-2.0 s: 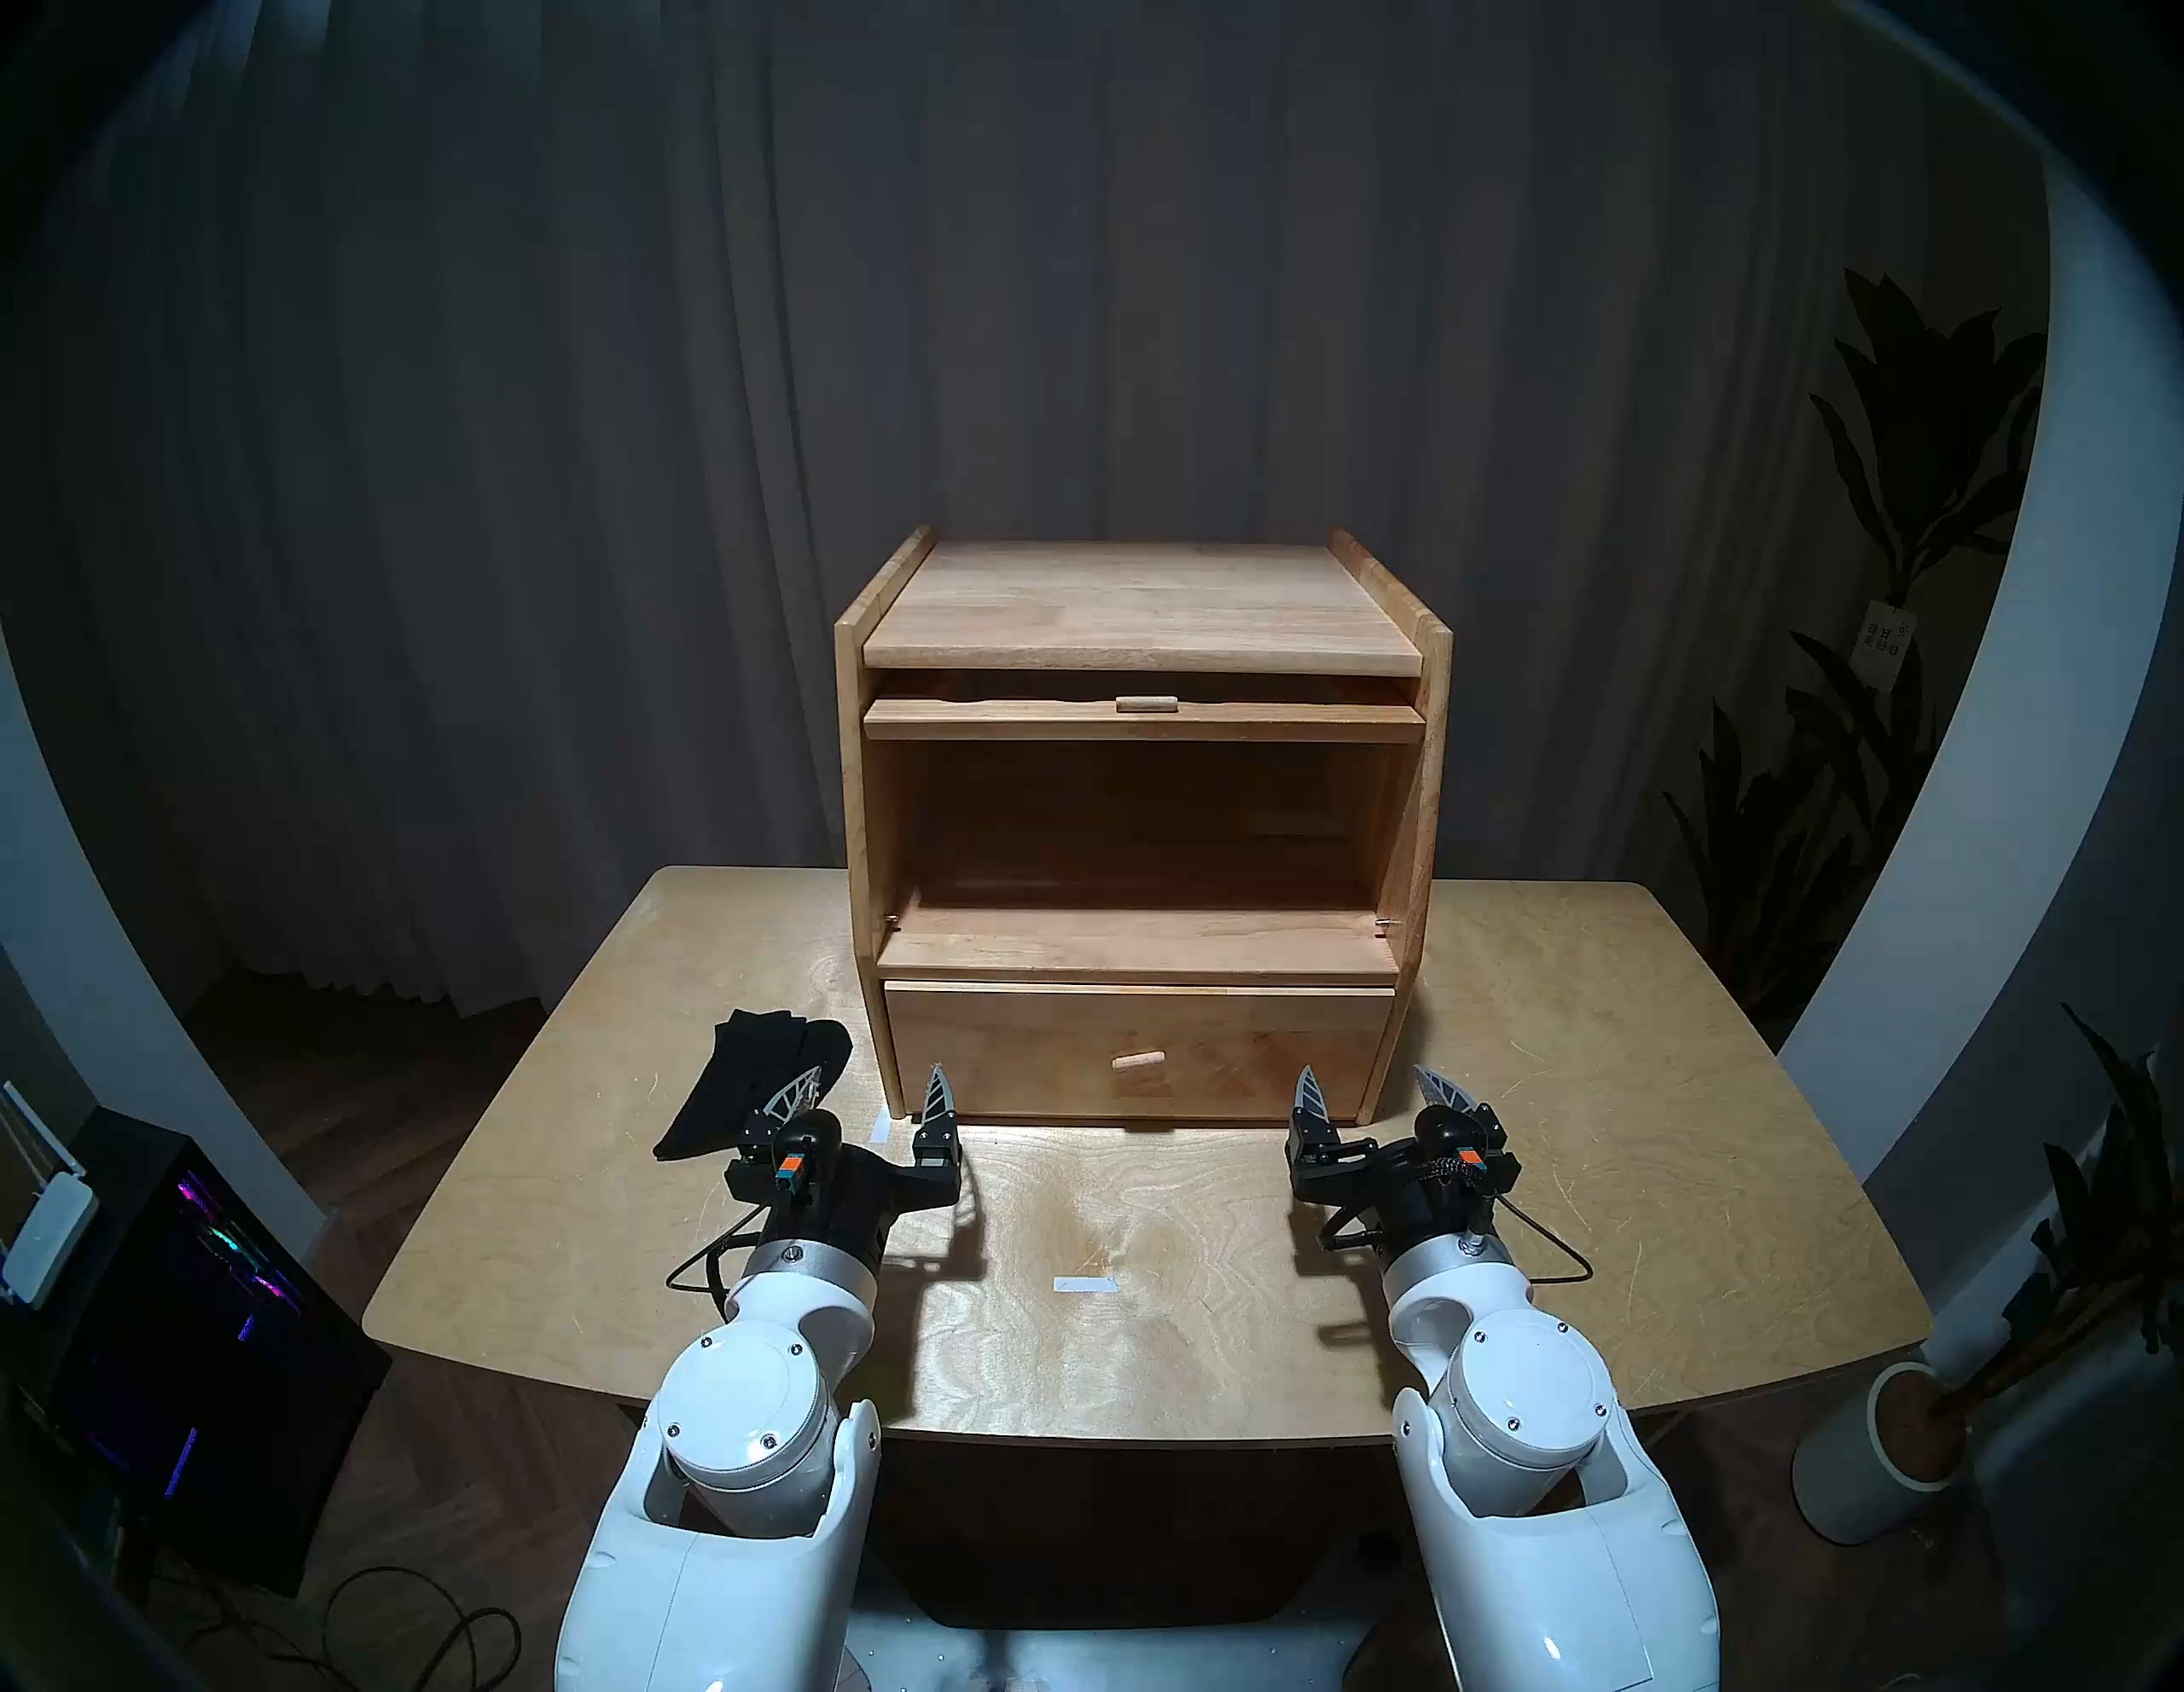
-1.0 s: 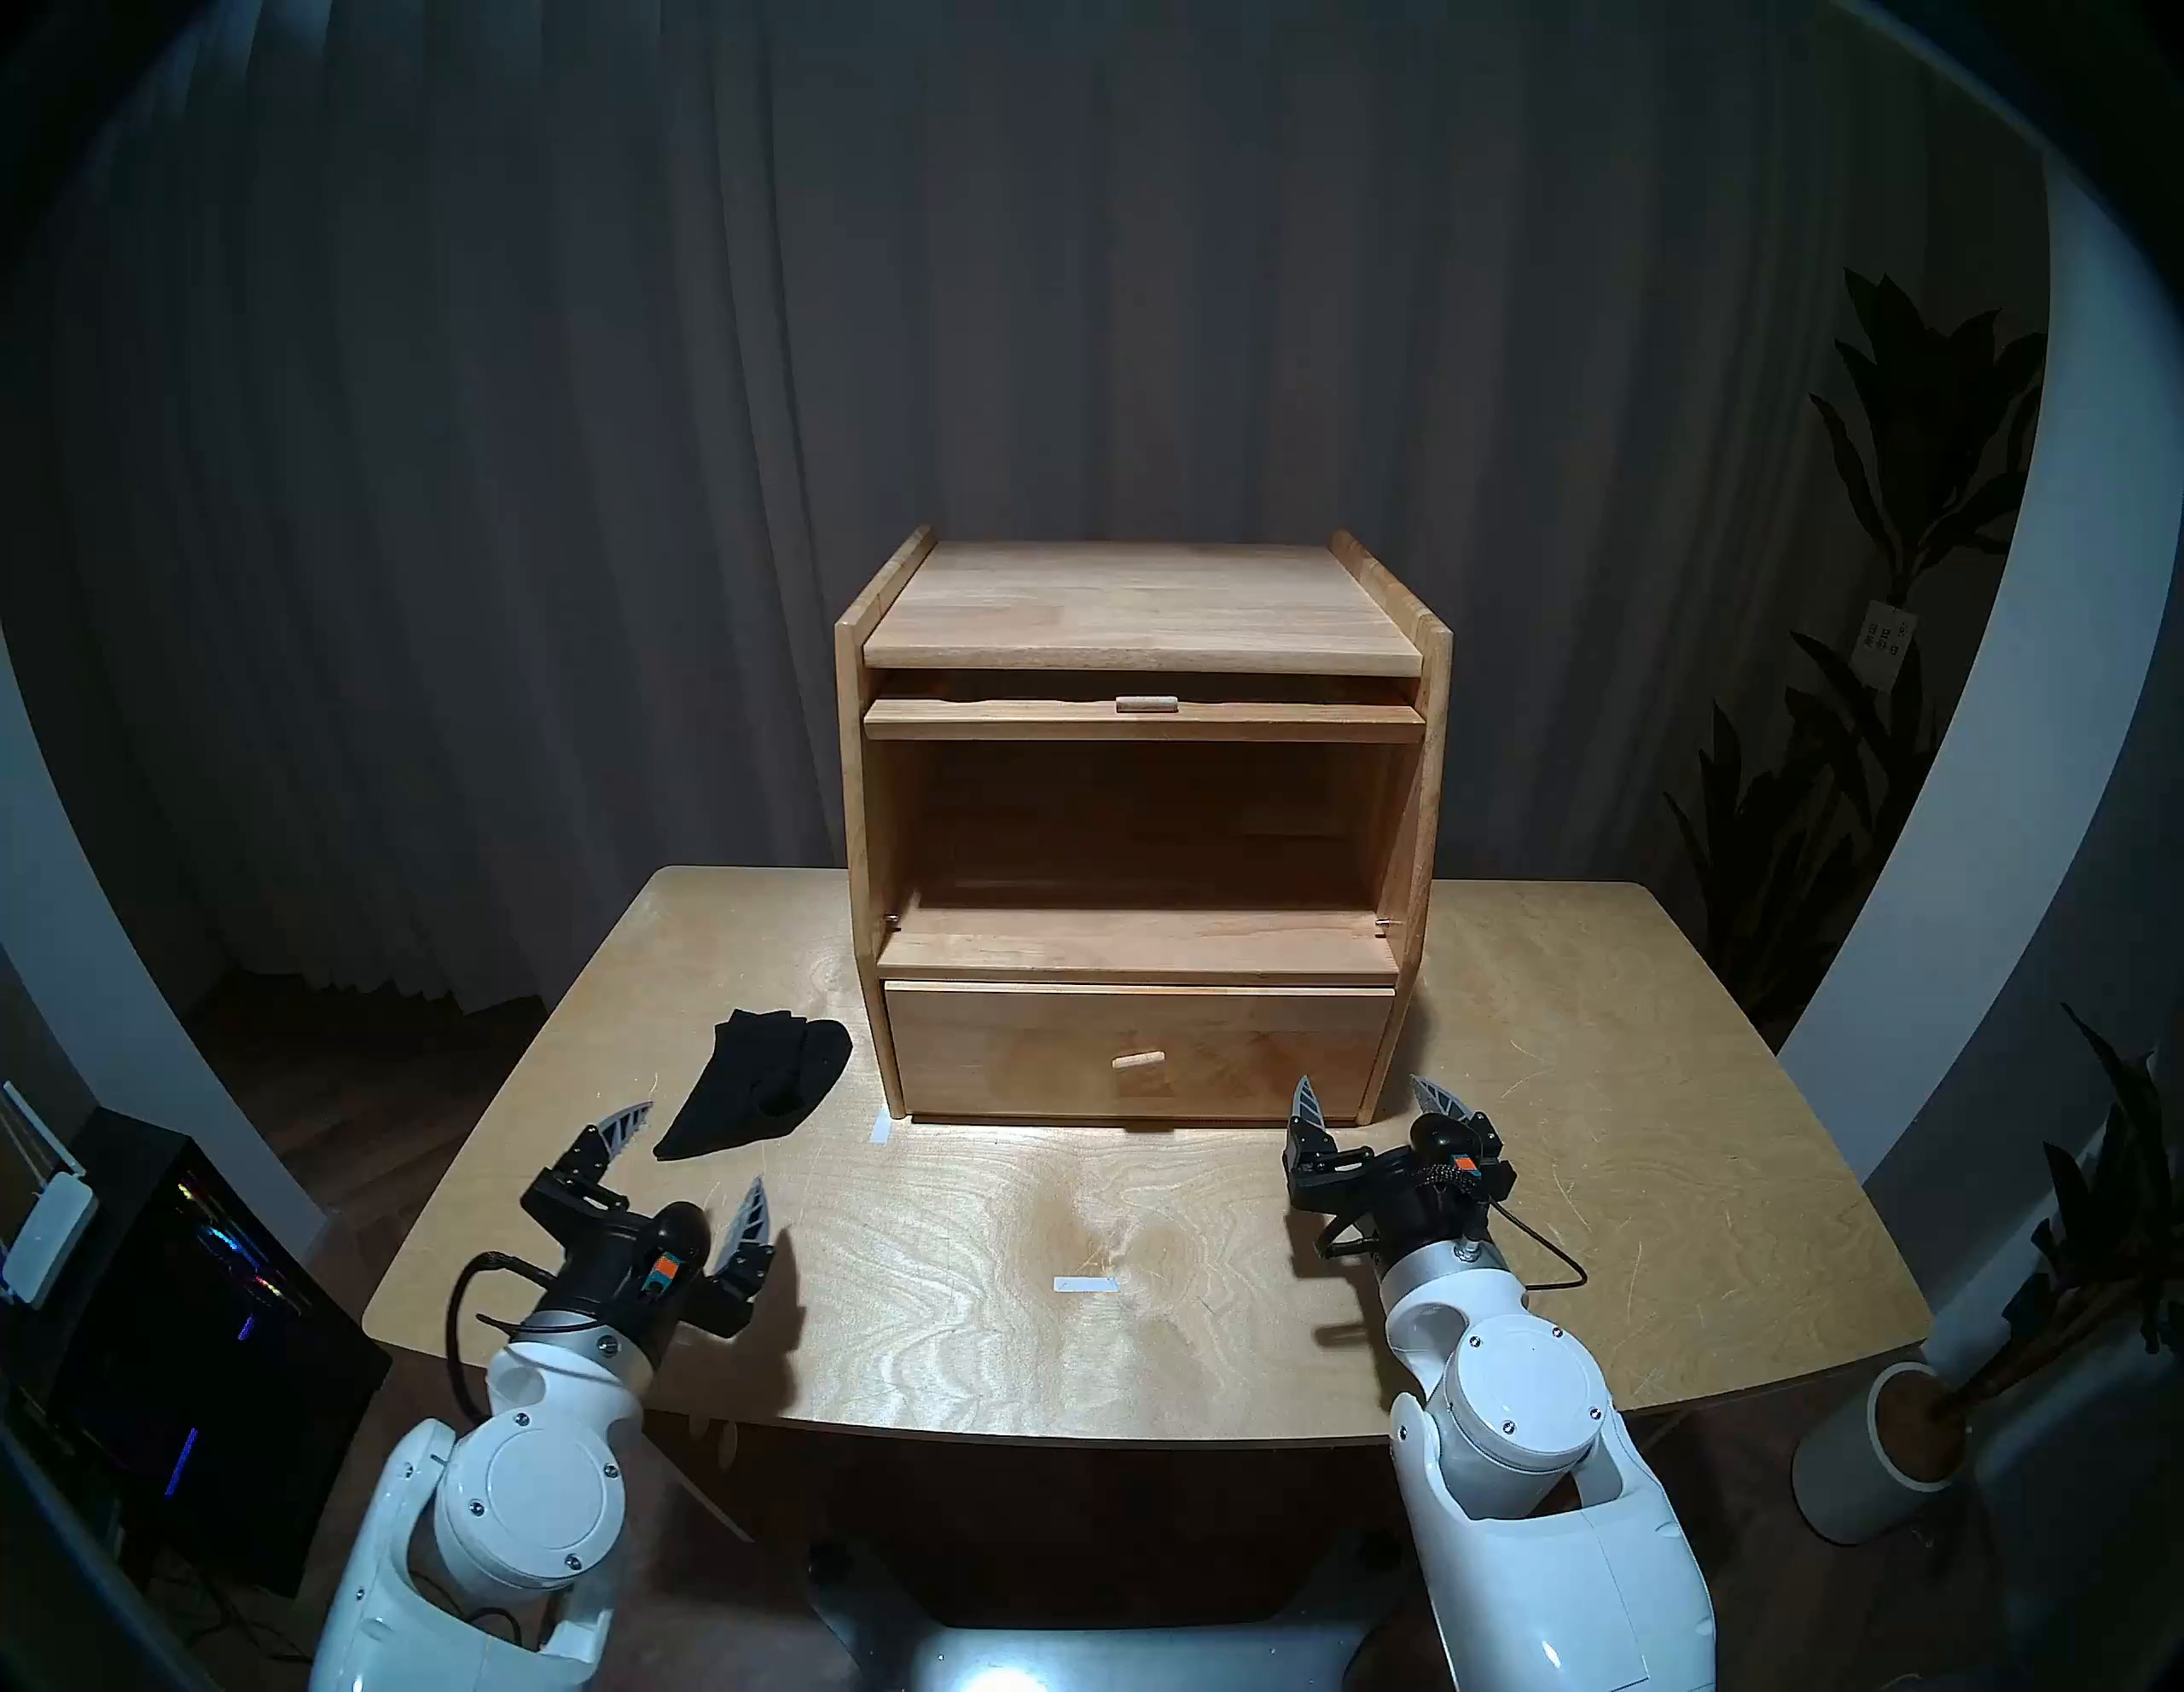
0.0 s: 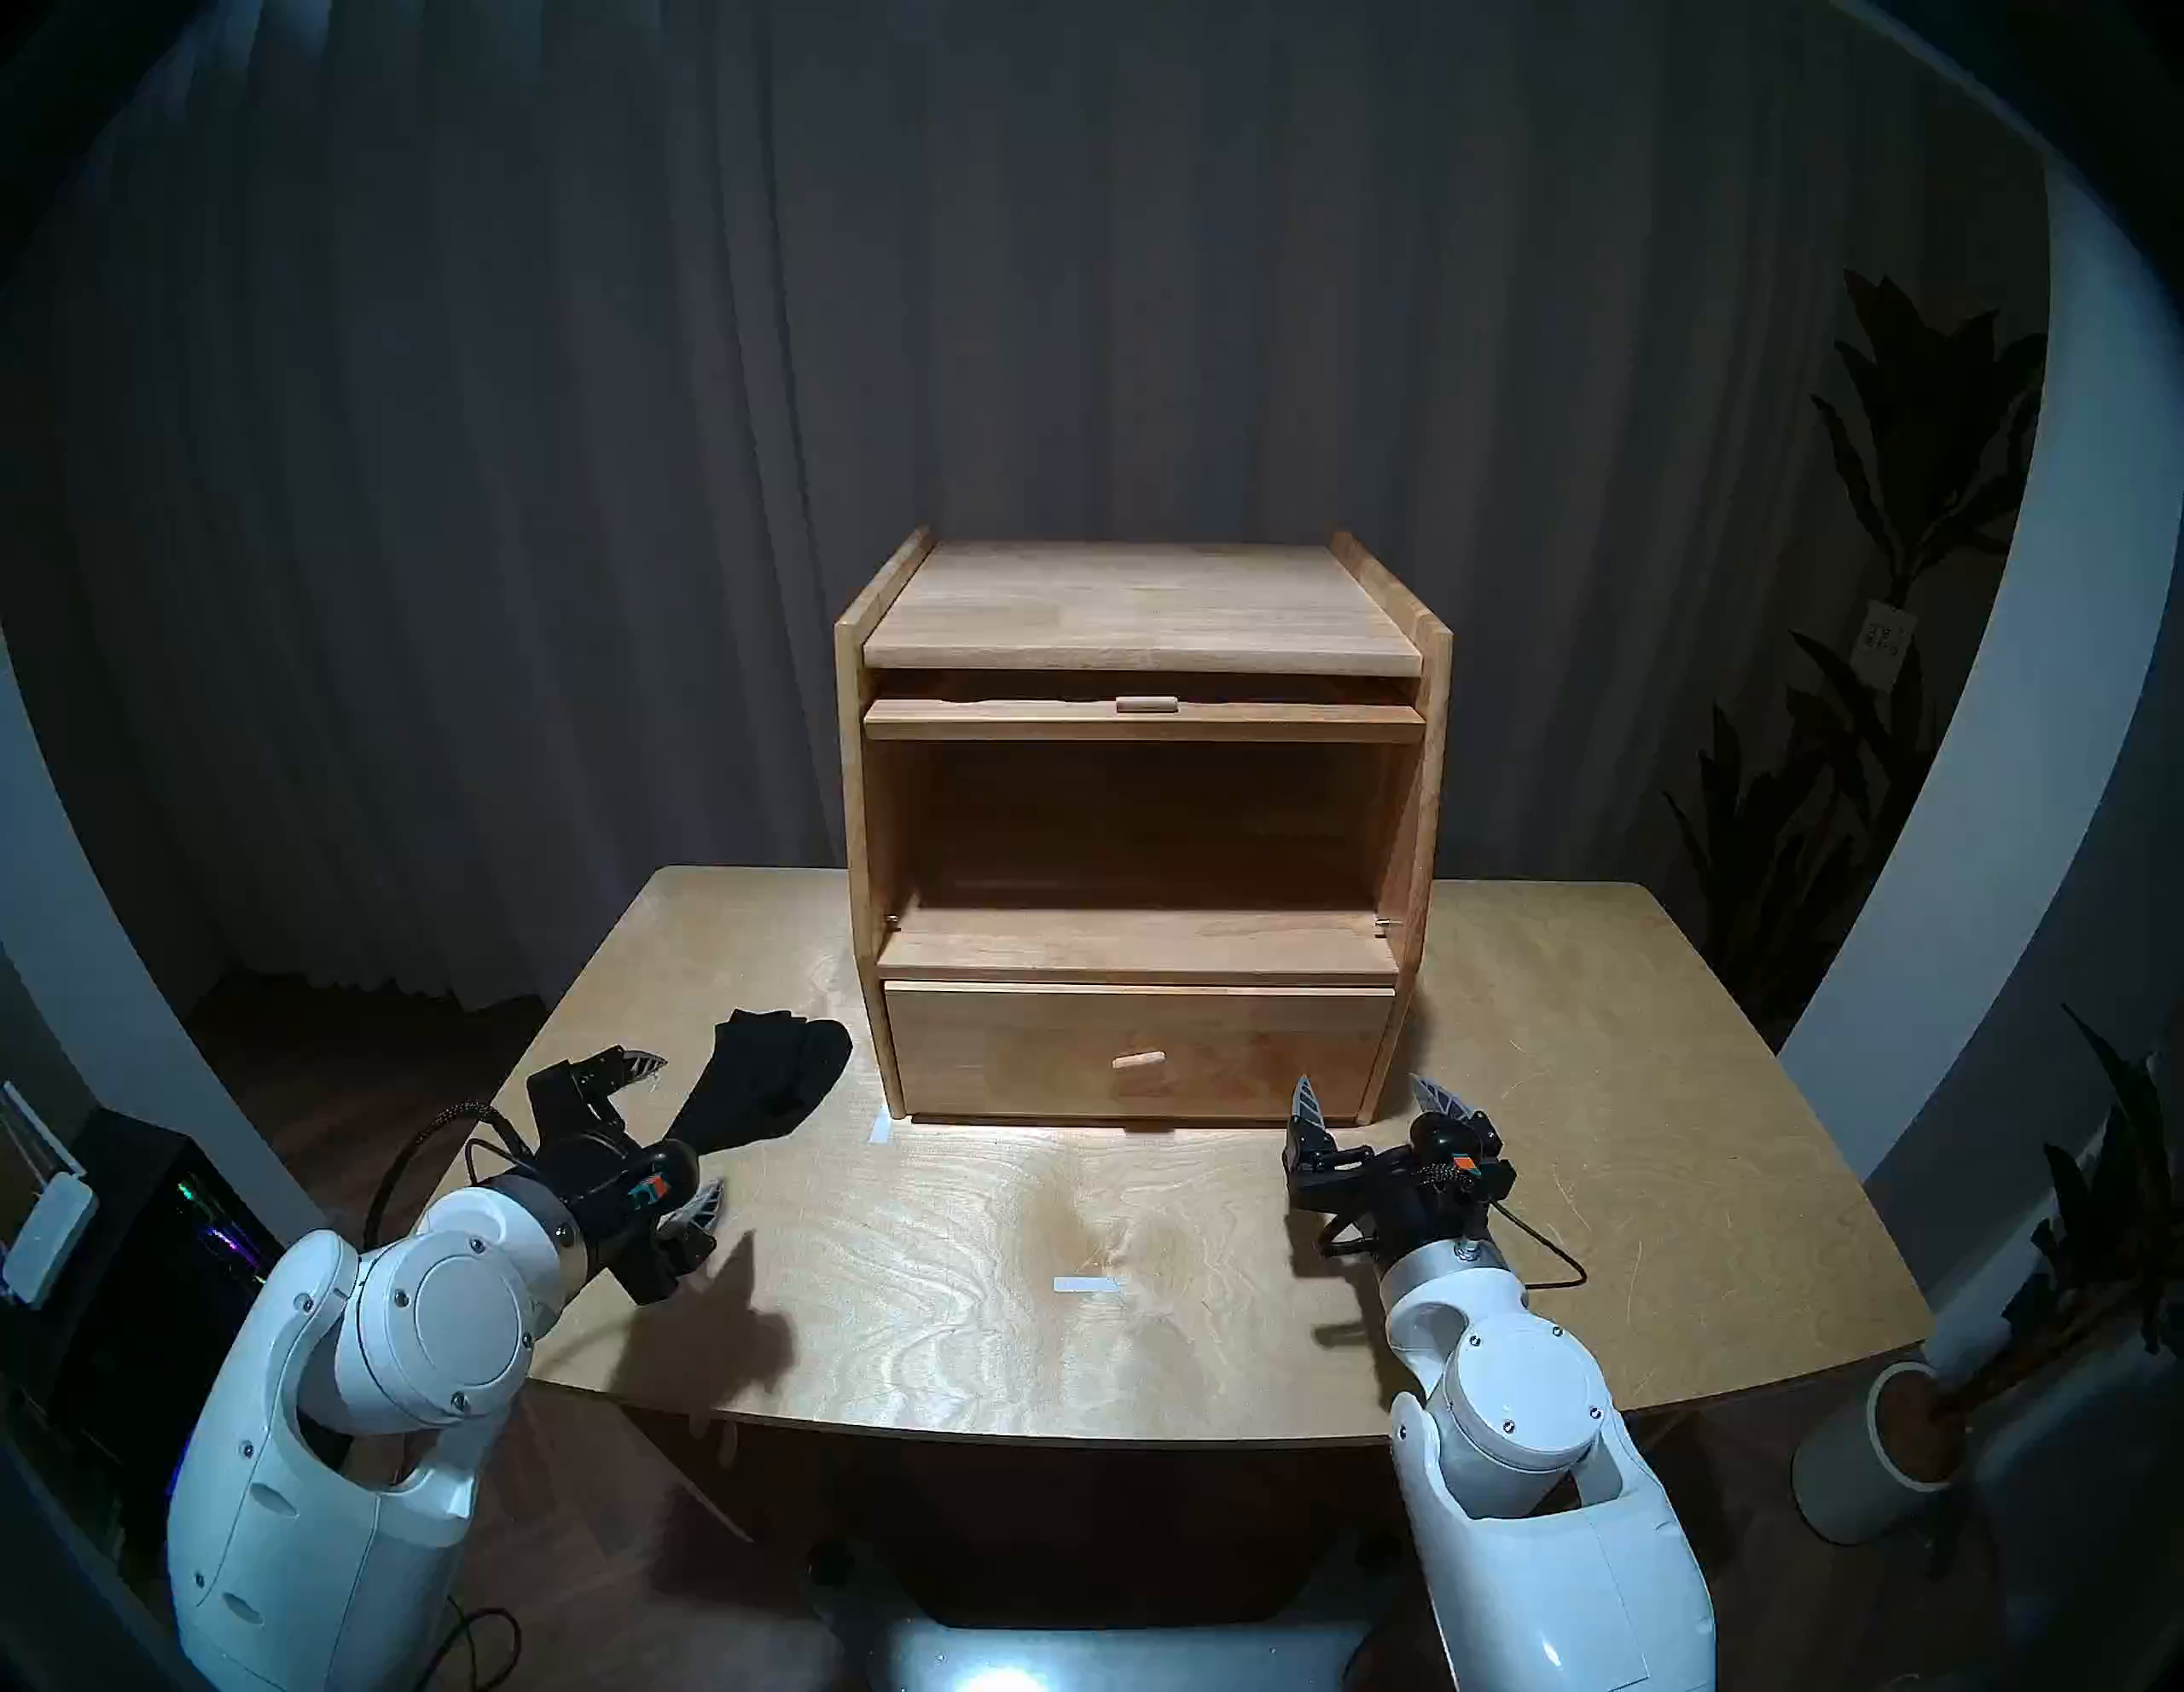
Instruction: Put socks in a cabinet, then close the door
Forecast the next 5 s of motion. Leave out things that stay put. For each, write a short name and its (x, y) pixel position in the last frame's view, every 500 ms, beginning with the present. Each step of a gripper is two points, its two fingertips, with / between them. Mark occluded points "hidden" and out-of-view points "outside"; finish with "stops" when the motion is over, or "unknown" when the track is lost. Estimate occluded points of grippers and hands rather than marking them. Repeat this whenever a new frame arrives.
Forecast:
black socks: (754, 1078) (754, 1078) (762, 1075) (774, 1070) (785, 1064) (758, 1020) (816, 959) (872, 916) (946, 895) (1025, 879) (1076, 864)
robot's left gripper: (666, 1070)/(715, 1173) (691, 1112)/(729, 1209) (692, 1074)/(724, 1166) (706, 1041)/(735, 1130) (741, 1085)/(742, 1087) (705, 988)/(708, 990) (791, 923)/(794, 924) (834, 878)/(837, 878) (889, 857)/(892, 857) (991, 799)/(995, 799) (1024, 826)/(1028, 826)

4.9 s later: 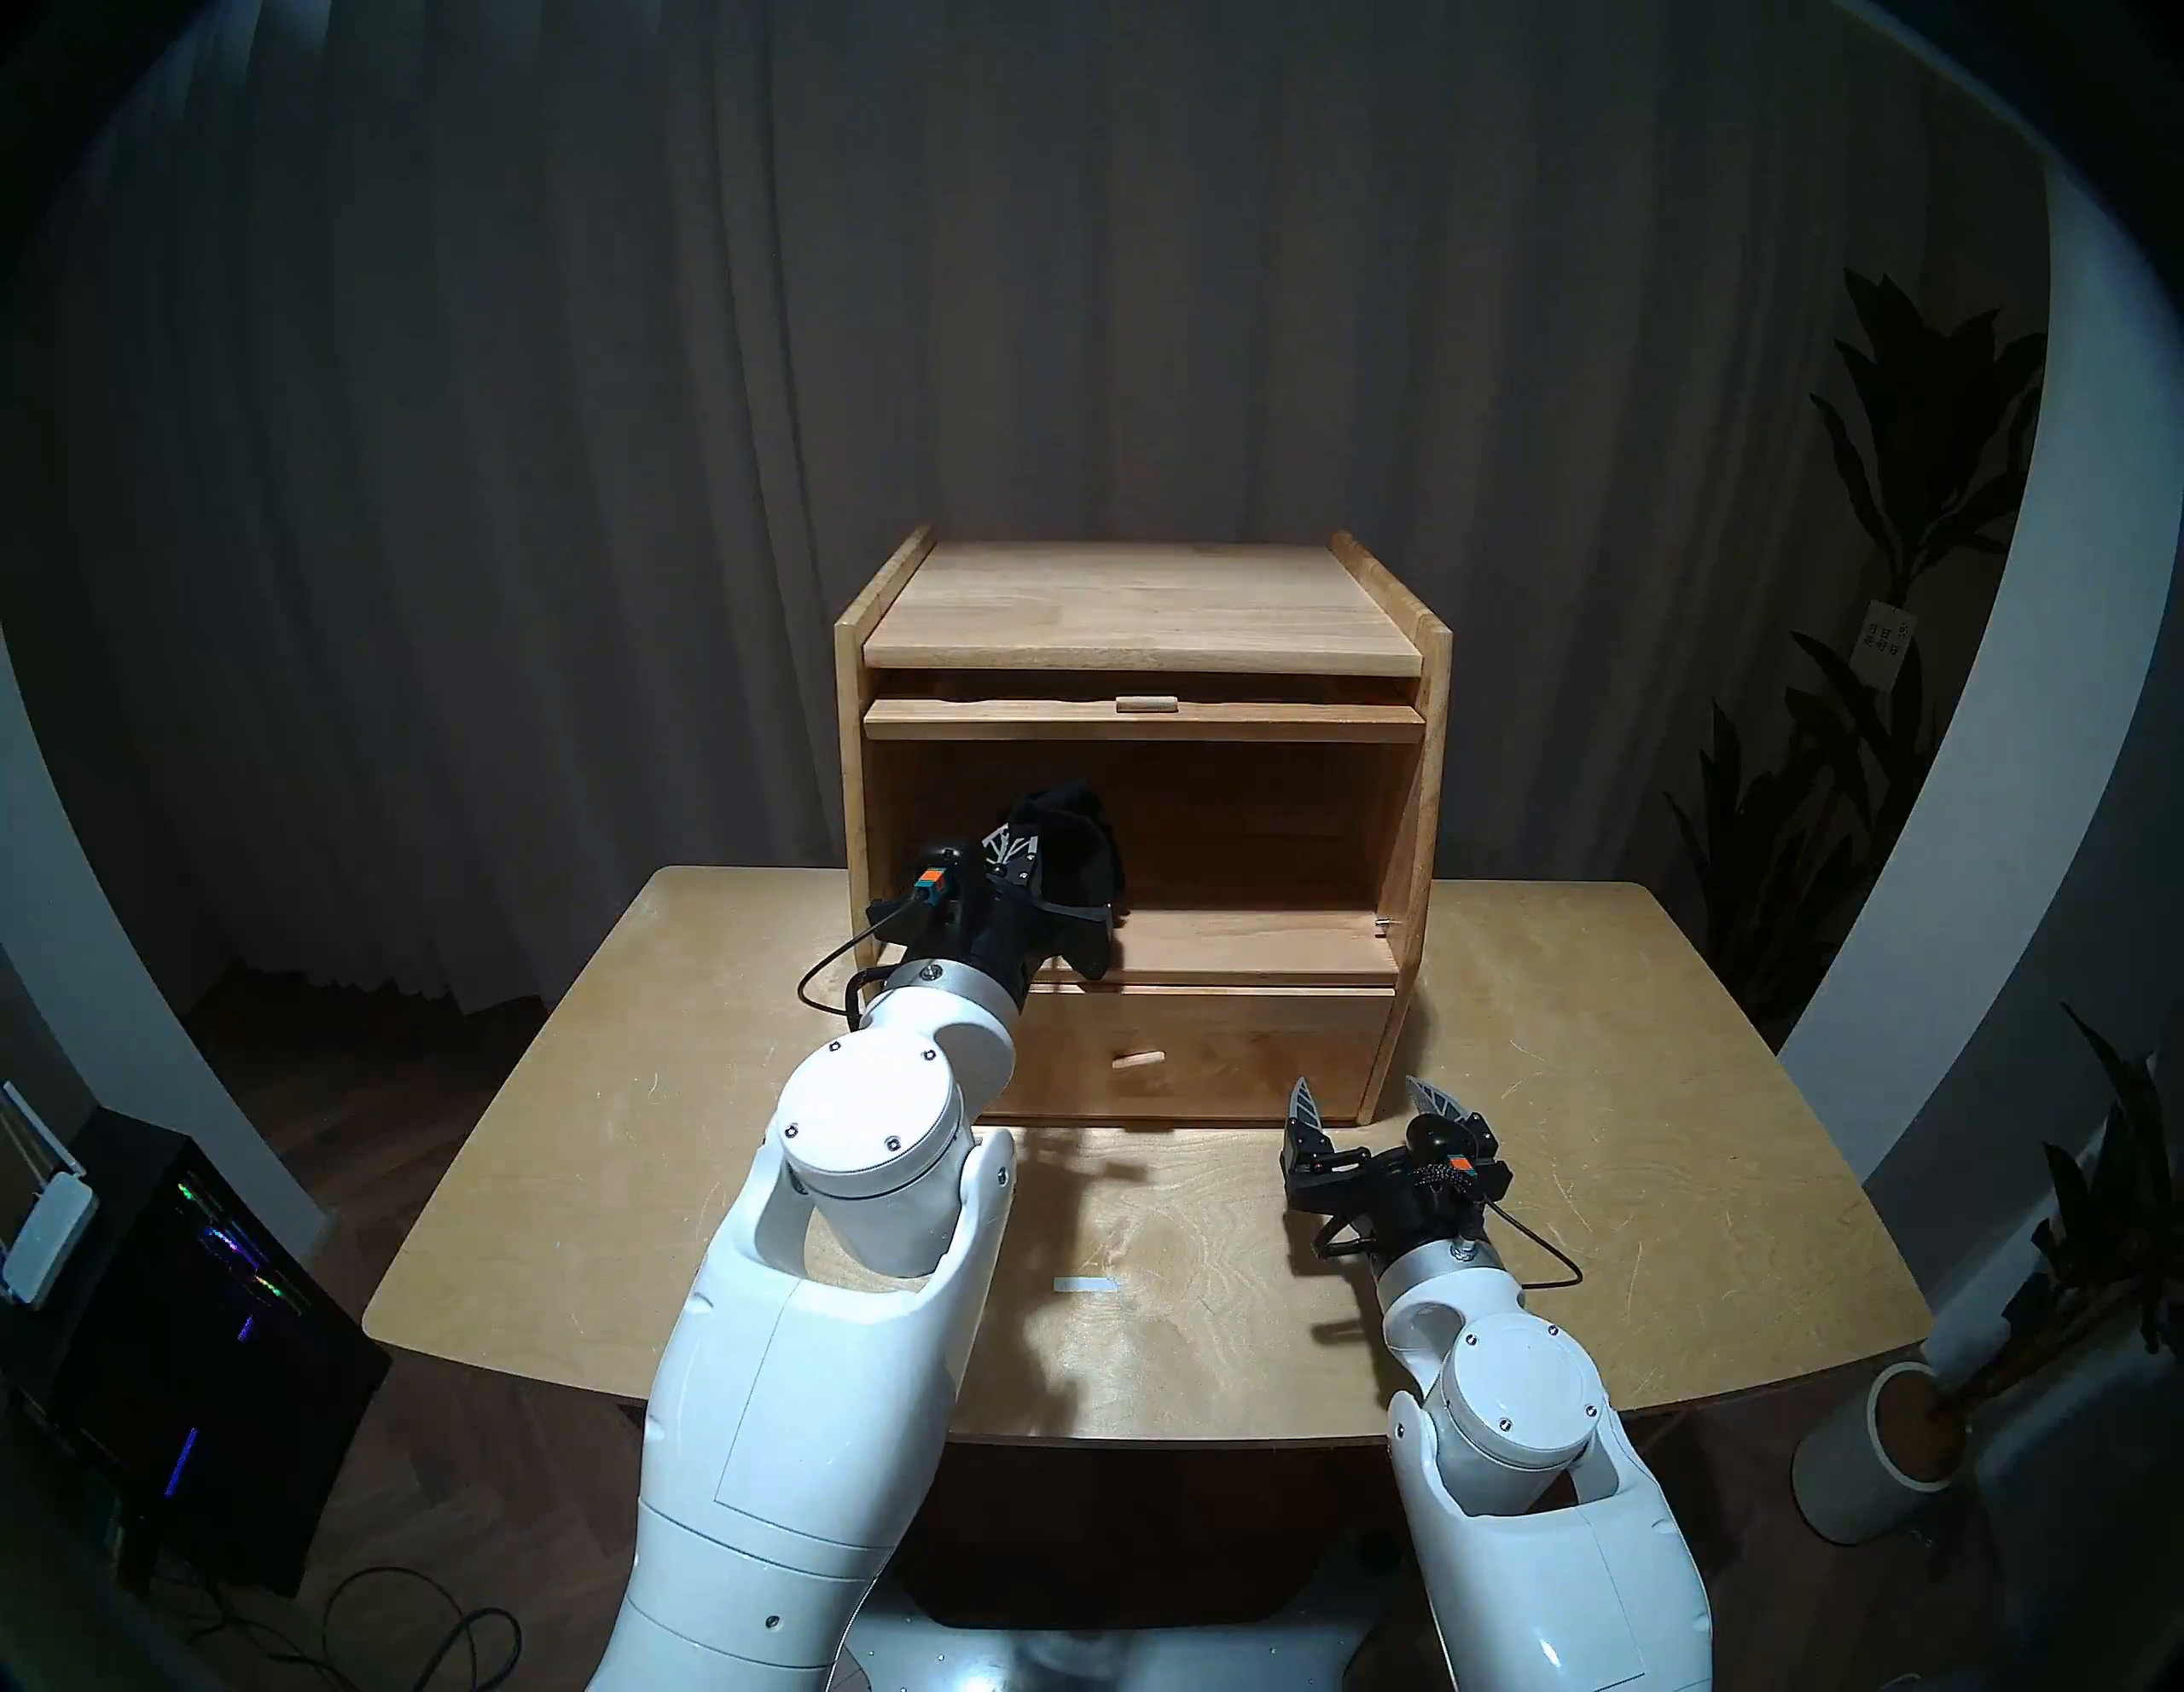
black socks: (1075, 866) (1080, 853) (1087, 838) (1095, 833) (1102, 828) stops
robot's left gripper: (1025, 827)/(1029, 827) (1033, 816)/(1036, 816) (1036, 805)/(1039, 805) (1037, 798)/(1039, 798) (1057, 799)/(1060, 799) (1017, 805)/(1105, 810) (1001, 780)/(1093, 772) (1075, 775)/(1173, 772) (1091, 843)/(1194, 852) (1027, 884)/(1135, 895) (922, 907)/(1040, 920)

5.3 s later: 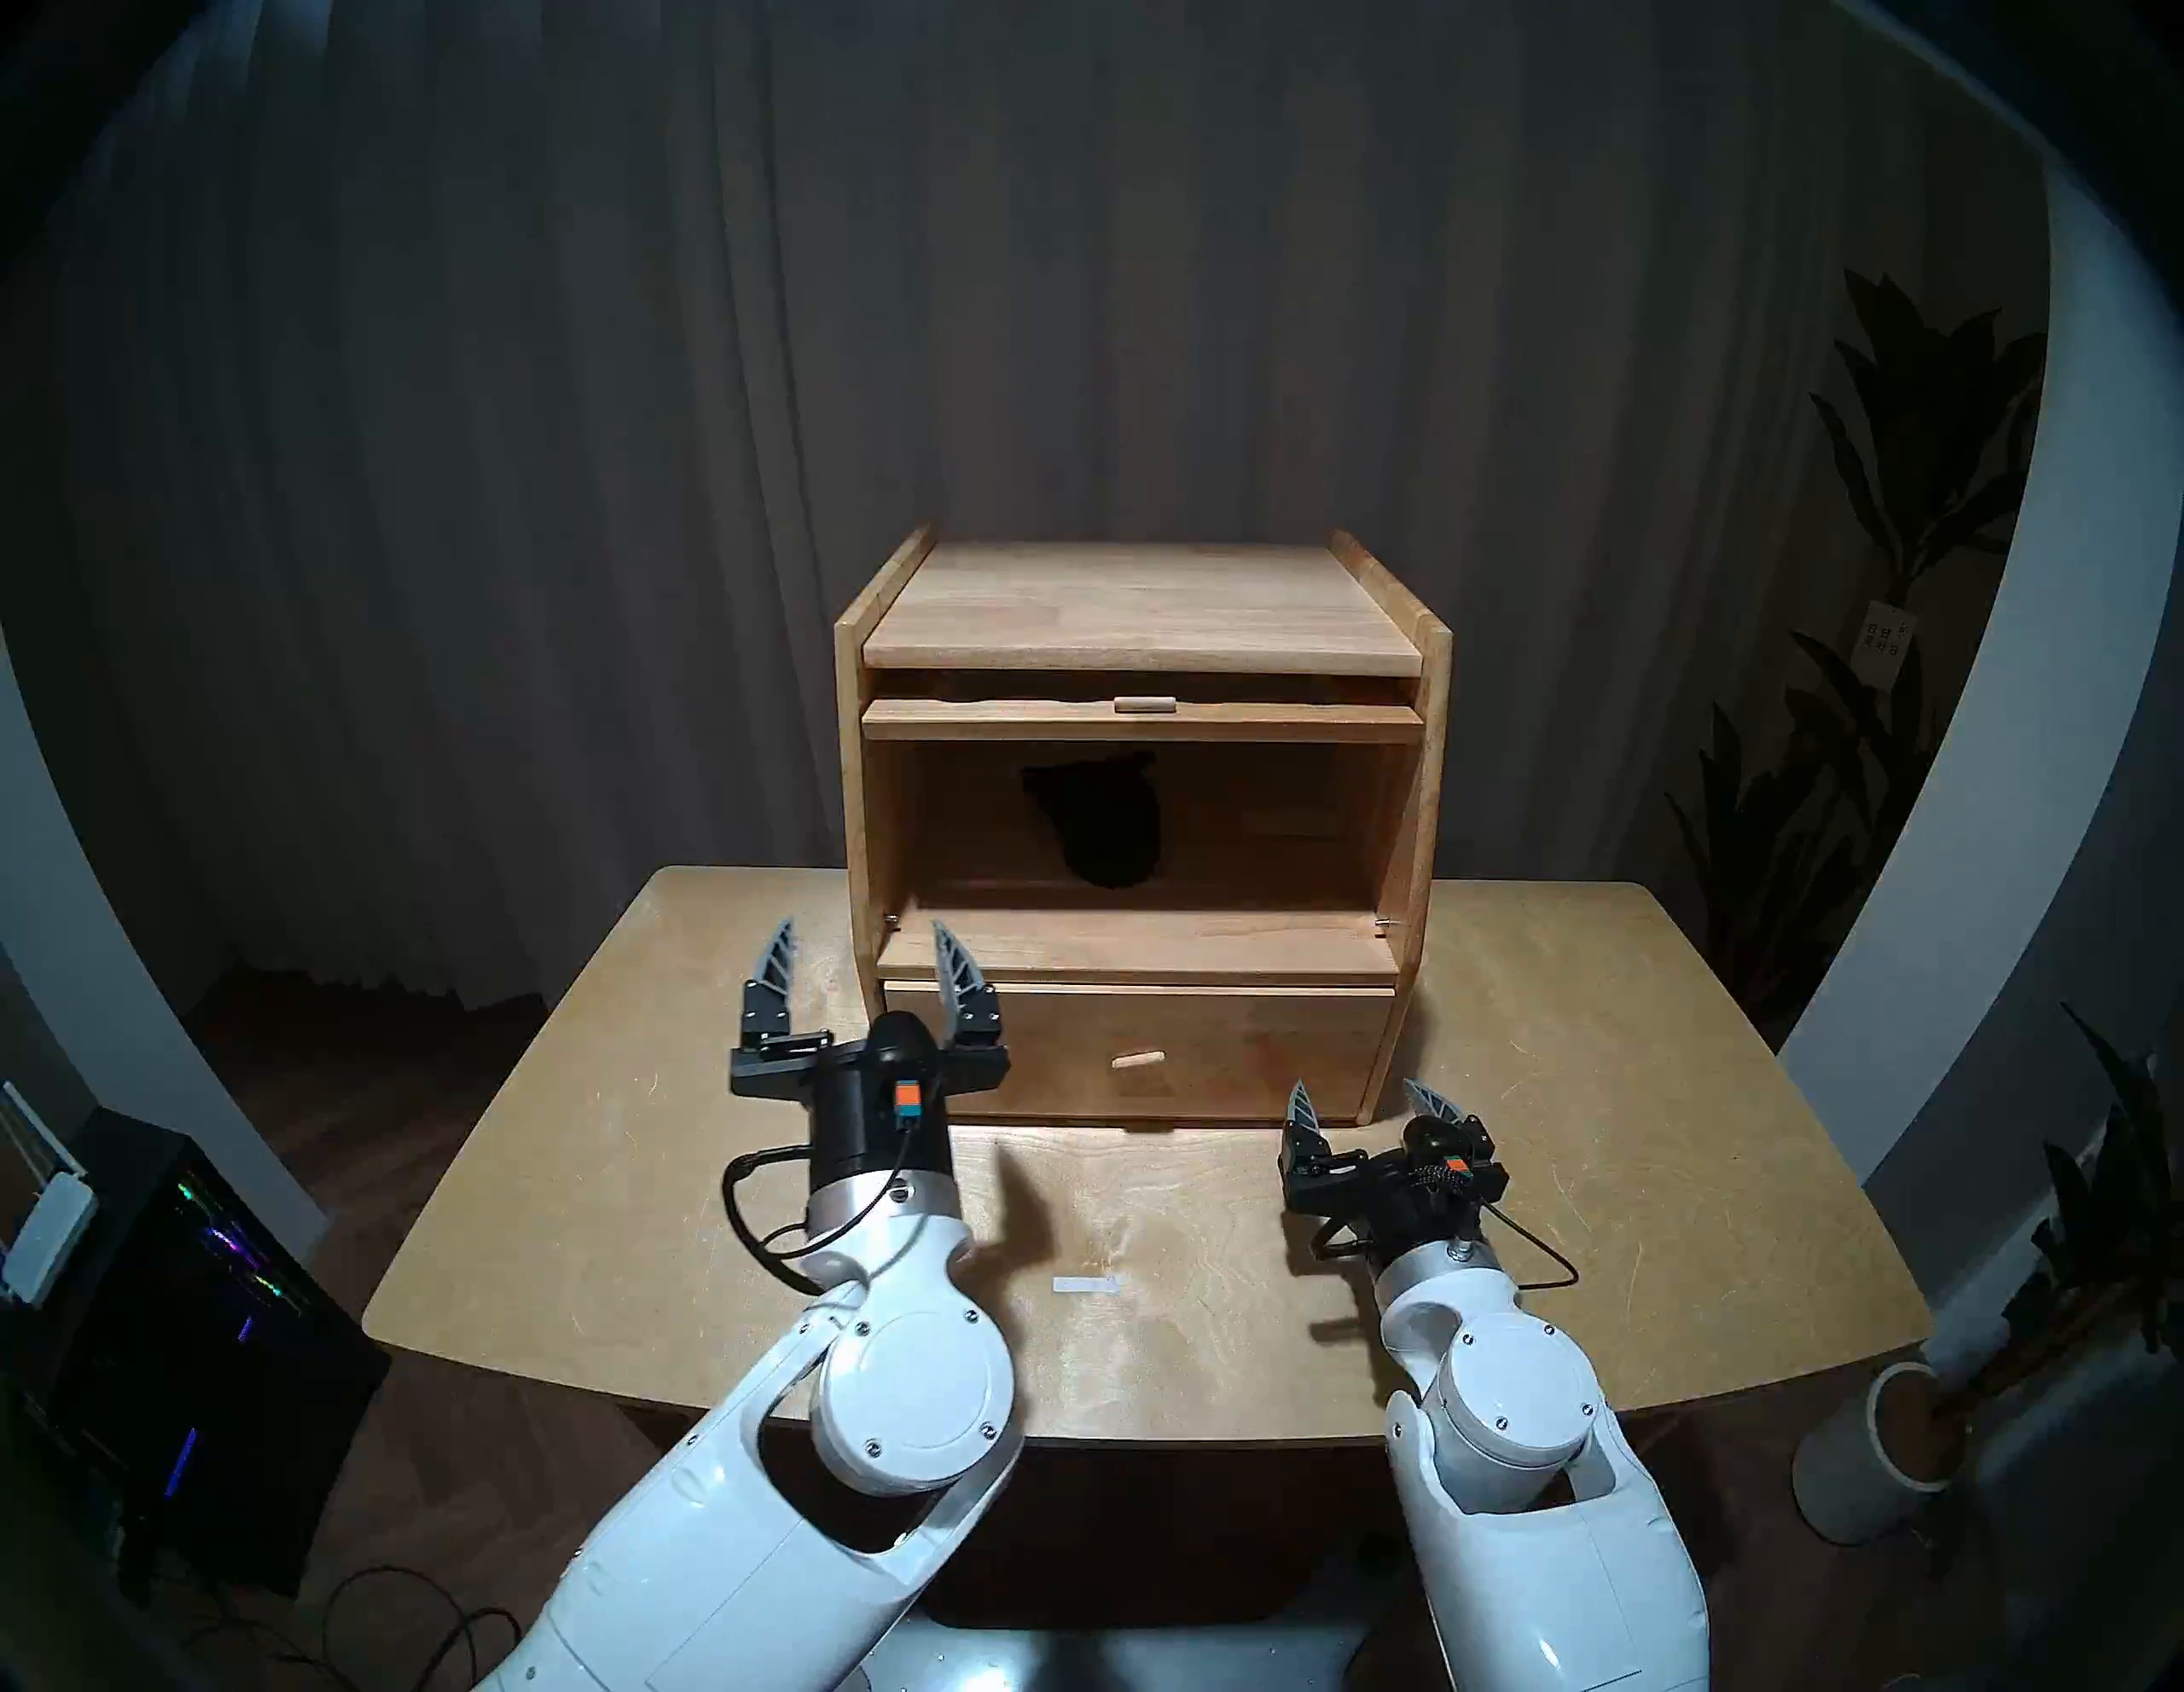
robot's left gripper: (797, 920)/(926, 926) (580, 952)/(722, 944) (526, 1008)/(663, 997) (508, 998)/(644, 986) (512, 989)/(644, 979) (527, 998)/(653, 996) (530, 991)/(646, 1000) (527, 987)/(641, 992) stops
robot's right gripper: (1397, 1082)/(1298, 1084) (1400, 968)/(1292, 989) (1370, 785)/(1254, 862) (1315, 699)/(1241, 812) (1306, 739)/(1250, 844) (1291, 732)/(1214, 843) (1351, 719)/(1268, 826) (1306, 700)/(1241, 806) (1314, 662)/(1255, 765) (1319, 688)/(1263, 788) (1301, 696)/(1264, 795)

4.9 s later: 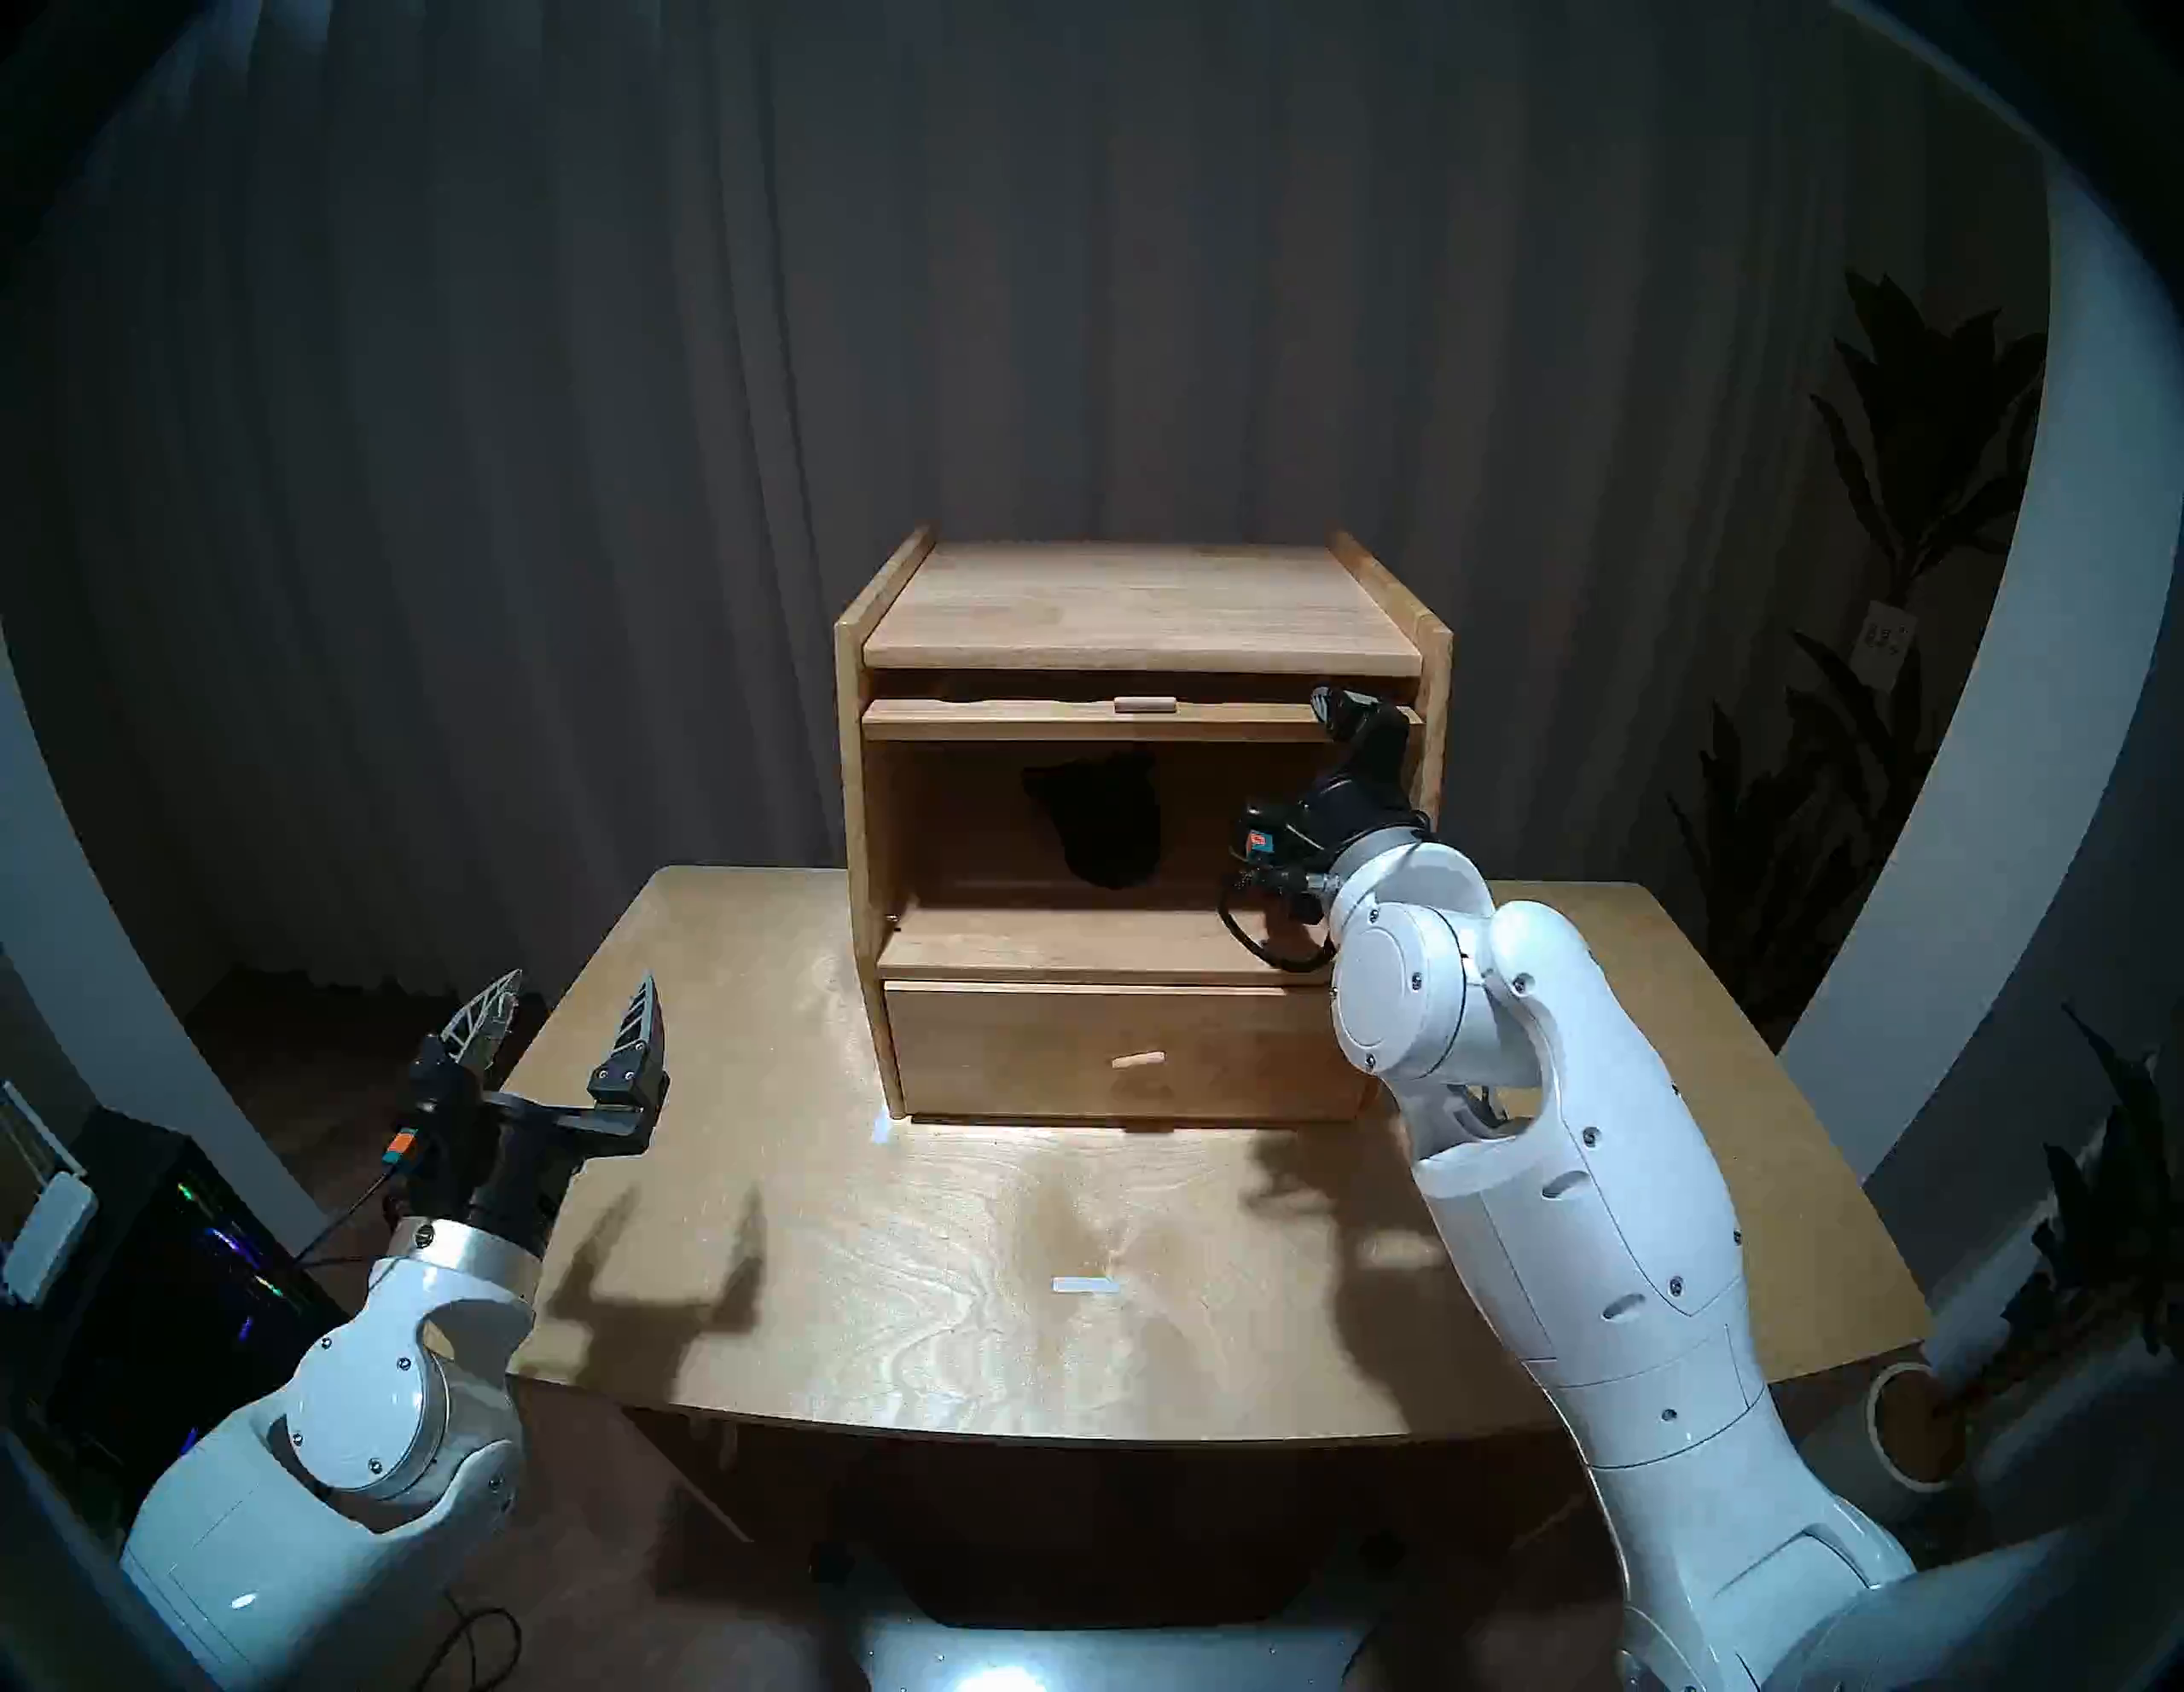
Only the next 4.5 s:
wooden cabinet door with wavy window: (1143, 679) (1143, 683) (1143, 688) (1143, 692) (1143, 712) (1149, 745) (1145, 771) (1142, 795) (1140, 815) (1140, 815)
robot's right gripper: (1314, 702)/(1273, 800) (1302, 679)/(1265, 776) (1324, 676)/(1309, 709) (1333, 703)/(1323, 721) (1340, 728)/(1330, 745) (1360, 755)/(1350, 773) (1352, 804)/(1342, 820) (1356, 851)/(1345, 866) (1292, 920)/(1195, 1019) (1477, 853)/(1357, 906)

